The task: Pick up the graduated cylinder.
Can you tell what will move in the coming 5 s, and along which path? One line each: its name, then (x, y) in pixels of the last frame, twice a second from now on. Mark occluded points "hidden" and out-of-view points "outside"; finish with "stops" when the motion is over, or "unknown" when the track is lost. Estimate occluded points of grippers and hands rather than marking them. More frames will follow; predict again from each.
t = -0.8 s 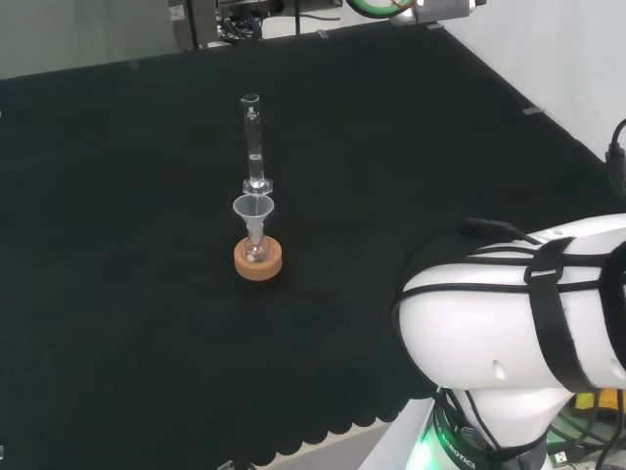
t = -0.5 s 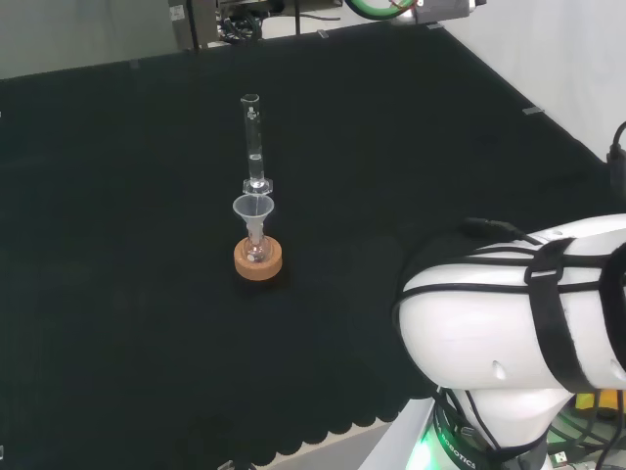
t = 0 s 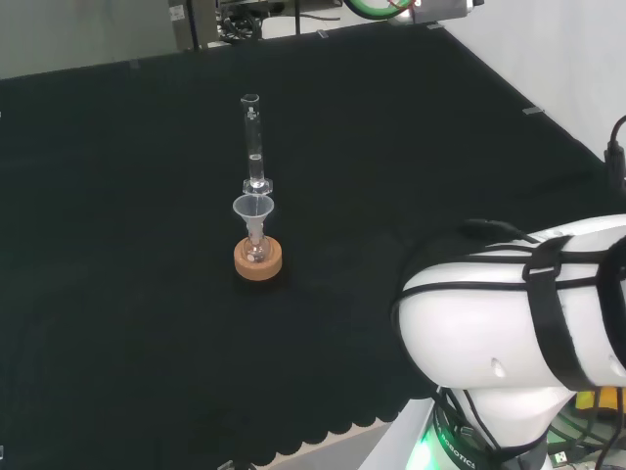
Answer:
robot's hand: outside outside outside (324, 33) (322, 46) (289, 87) (287, 111) (283, 128) (273, 136) (260, 134) (257, 134)

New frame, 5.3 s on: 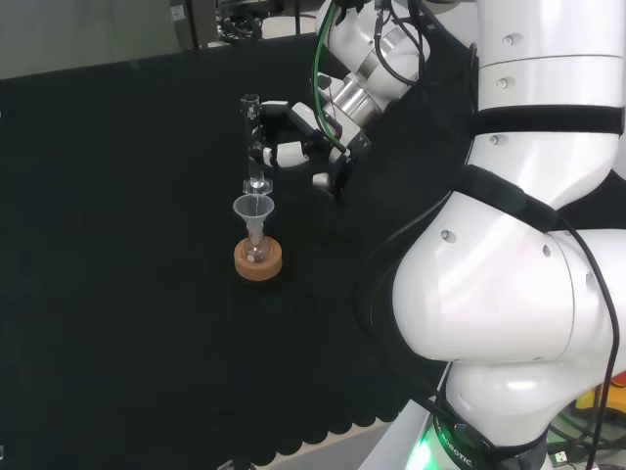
clear glass graduated cylinder: (254, 146) (254, 146) (254, 146) (254, 146) (255, 146) (258, 146) (261, 146) (262, 136) (267, 127) (279, 121) (294, 124)
robot's hand: (253, 135) (245, 132) (246, 136) (247, 140) (244, 145) (241, 140) (246, 143) (245, 136) (250, 127) (261, 123) (275, 127)

